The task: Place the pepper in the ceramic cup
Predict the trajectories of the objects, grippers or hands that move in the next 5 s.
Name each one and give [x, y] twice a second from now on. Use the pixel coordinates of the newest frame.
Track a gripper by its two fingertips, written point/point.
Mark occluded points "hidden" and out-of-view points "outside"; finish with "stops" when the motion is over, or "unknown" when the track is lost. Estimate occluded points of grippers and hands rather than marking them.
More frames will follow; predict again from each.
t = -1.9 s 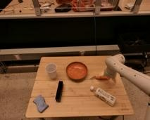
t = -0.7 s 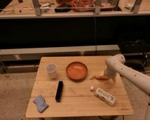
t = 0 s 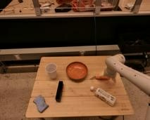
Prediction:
orange pepper: [102, 78] [104, 78] [104, 78] [104, 78] [104, 78] [104, 78] [105, 78] [102, 78] [98, 77] [94, 76] [90, 75]
robot's right gripper: [113, 84]/[99, 80] [113, 84]/[104, 79] [113, 83]/[104, 79] [113, 84]/[100, 78] [111, 84]/[99, 75] [112, 85]/[100, 75] [109, 84]/[100, 76] [106, 82]/[103, 80] [105, 81]/[105, 80] [105, 80]/[104, 80] [100, 79]/[99, 78]

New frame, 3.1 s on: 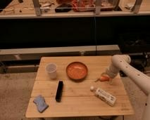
orange pepper: [105, 78] [101, 77] [97, 76] [93, 76] [89, 75] [85, 74] [81, 73] [77, 72] [73, 71] [70, 70] [66, 69]
robot's right gripper: [108, 84]/[101, 77] [105, 82]/[103, 80] [105, 80]/[104, 80] [104, 80]/[103, 79] [100, 79]/[99, 78] [92, 78]/[91, 77] [88, 77]/[87, 77] [82, 75]/[81, 75] [75, 73]/[75, 73] [70, 71]/[70, 70] [67, 69]/[66, 69]

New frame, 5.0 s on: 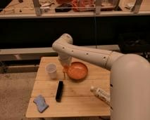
orange pepper: [66, 69] [64, 69] [62, 69] [61, 69] [59, 69] [57, 69] [56, 70] [54, 70] [52, 70] [51, 70] [49, 70]
robot's right gripper: [67, 69]/[66, 69] [63, 68]/[62, 68] [60, 67]/[59, 67] [57, 67]/[56, 67] [53, 68]/[52, 68] [49, 69]/[48, 69] [52, 70]/[46, 69] [54, 71]/[46, 69] [52, 71]/[48, 70] [56, 72]/[45, 70] [55, 73]/[46, 71]

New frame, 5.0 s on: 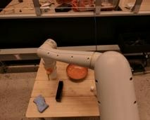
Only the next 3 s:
robot's right gripper: [55, 73]/[46, 71] [53, 73]/[46, 72] [52, 73]/[47, 73] [51, 73]/[48, 73] [50, 73]/[47, 73] [49, 74]/[46, 74] [54, 72]/[42, 72]

